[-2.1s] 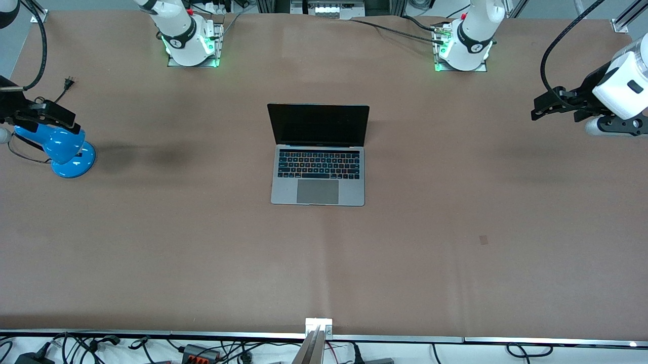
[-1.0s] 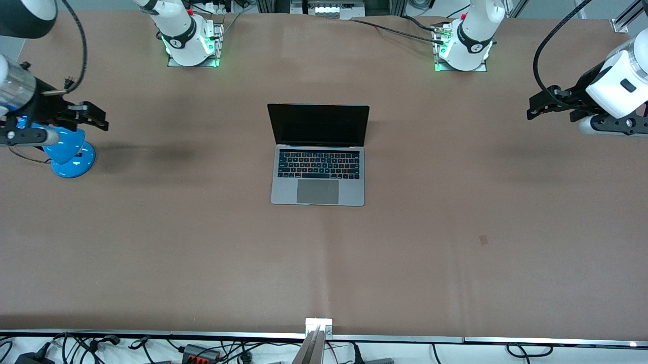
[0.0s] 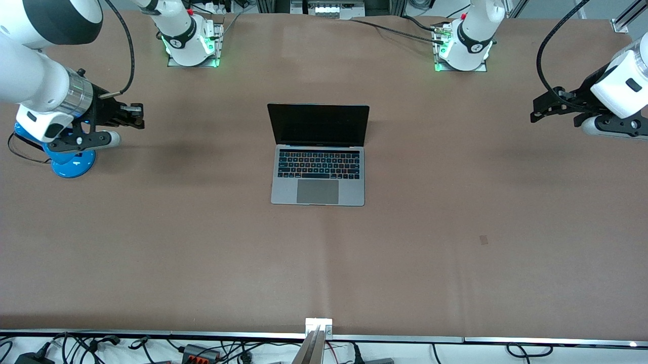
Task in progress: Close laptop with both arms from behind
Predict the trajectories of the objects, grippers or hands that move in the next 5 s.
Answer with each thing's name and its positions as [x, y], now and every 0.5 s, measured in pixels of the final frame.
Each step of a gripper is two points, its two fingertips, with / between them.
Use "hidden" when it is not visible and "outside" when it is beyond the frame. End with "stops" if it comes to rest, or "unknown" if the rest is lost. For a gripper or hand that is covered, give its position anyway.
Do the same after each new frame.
robot's left gripper: [533, 119]/[573, 123] [534, 121]/[574, 124] [542, 125]/[581, 126] [544, 126]/[574, 127] [547, 116]/[548, 115] [533, 114]/[533, 114] [483, 120]/[483, 120] [416, 107]/[416, 107] [384, 95]/[385, 95] [366, 85]/[366, 85] [355, 93]/[355, 93]
robot's right gripper: [141, 126]/[142, 125] [176, 117]/[176, 117] [214, 97]/[214, 97] [216, 95]/[217, 95] [218, 94]/[218, 94] [219, 94]/[219, 94] [233, 88]/[234, 88] [256, 85]/[257, 85] [278, 80]/[278, 80] [280, 78]/[281, 78] [280, 91]/[281, 91]

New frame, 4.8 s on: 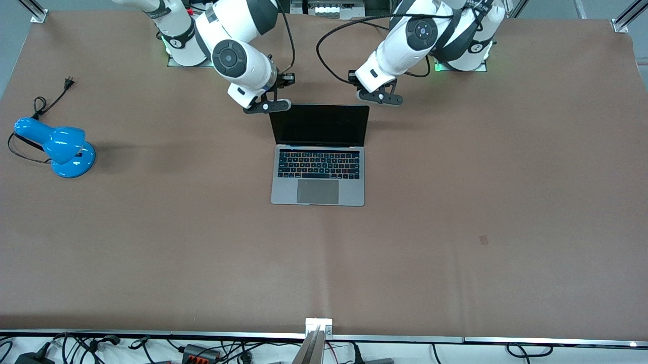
silver laptop: [318, 154] [318, 157] [318, 162] [318, 169] [318, 173] stops
robot's left gripper: [357, 89]/[357, 89] [355, 101]/[355, 101] [356, 115]/[356, 115] [357, 135]/[358, 135] [360, 148]/[360, 148] [362, 158]/[362, 158] [358, 166]/[358, 166] [355, 170]/[355, 170] [354, 171]/[354, 171] [355, 175]/[355, 175] [365, 172]/[366, 172]
robot's right gripper: [280, 86]/[280, 86] [284, 101]/[284, 101] [280, 115]/[280, 115] [279, 131]/[279, 131] [276, 150]/[276, 151] [277, 171]/[277, 171] [277, 180]/[278, 180] [276, 184]/[276, 184] [276, 186]/[277, 186] [277, 189]/[277, 189] [255, 196]/[255, 196]

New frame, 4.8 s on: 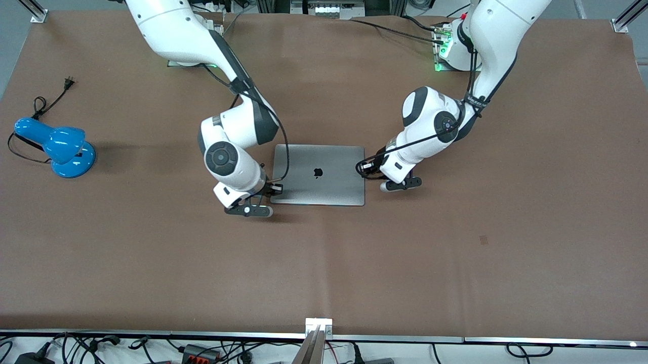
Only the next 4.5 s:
robot's left gripper: [361, 176]/[361, 175] [380, 169]/[380, 169] [423, 167]/[424, 167] [494, 159]/[496, 160] [533, 155]/[552, 155] [538, 129]/[578, 130] [533, 128]/[574, 129] stops
robot's right gripper: [268, 194]/[269, 194] [224, 192]/[224, 192] [174, 183]/[193, 185] [109, 171]/[145, 177] [87, 174]/[122, 181] [27, 167]/[66, 172] [21, 165]/[61, 169] [28, 139]/[68, 143] [33, 121]/[73, 124] [36, 124]/[76, 126]

